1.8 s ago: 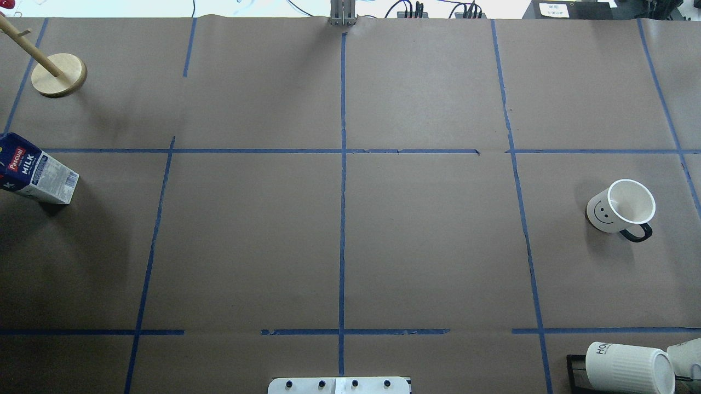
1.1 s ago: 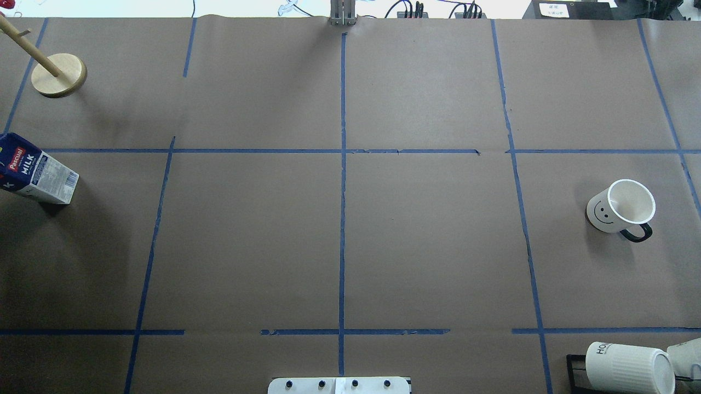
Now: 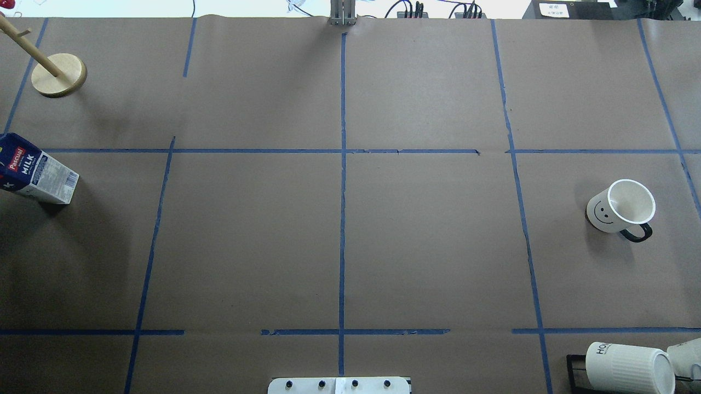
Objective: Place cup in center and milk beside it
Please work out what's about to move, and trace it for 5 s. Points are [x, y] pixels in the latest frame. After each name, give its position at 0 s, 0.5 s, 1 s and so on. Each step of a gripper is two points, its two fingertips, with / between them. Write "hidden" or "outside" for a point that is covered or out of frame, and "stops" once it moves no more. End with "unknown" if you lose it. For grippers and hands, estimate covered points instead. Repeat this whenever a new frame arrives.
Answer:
white smiley mug with black handle: [621, 209] [621, 209] [618, 209] [557, 198] [495, 188] [389, 175] [347, 161] [347, 167] [355, 164] stops
robot's left gripper: outside outside outside outside outside outside outside outside outside/[22, 133] outside/[37, 152] [17, 150]/[37, 152]
robot's right gripper: outside [652, 186]/[690, 185] [632, 202]/[672, 199] [627, 202]/[655, 199] [590, 186]/[592, 186] [415, 173]/[418, 174] [366, 163]/[368, 163] [364, 162]/[370, 163] [375, 125]/[405, 137] [409, 103]/[450, 121] [444, 91]/[485, 111]

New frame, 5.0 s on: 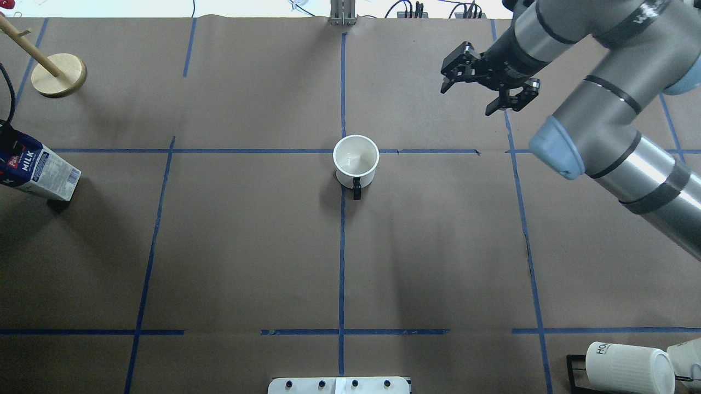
blue and white milk carton: [37, 166] [69, 131] [188, 148] [298, 166] [315, 160] stops
robot's left gripper: [18, 148]/[38, 151] [112, 113]/[133, 114] [263, 146]/[283, 146] [306, 143]/[324, 143] [305, 143]/[333, 143] [238, 120]/[285, 123] [114, 100]/[158, 108] outside outside outside outside
robot's right gripper: [448, 90]/[489, 110] [551, 102]/[593, 114] [614, 124]/[656, 130] [624, 133]/[666, 139] [624, 133]/[666, 139] [624, 134]/[666, 139] [626, 132]/[667, 137] [687, 124]/outside outside outside outside

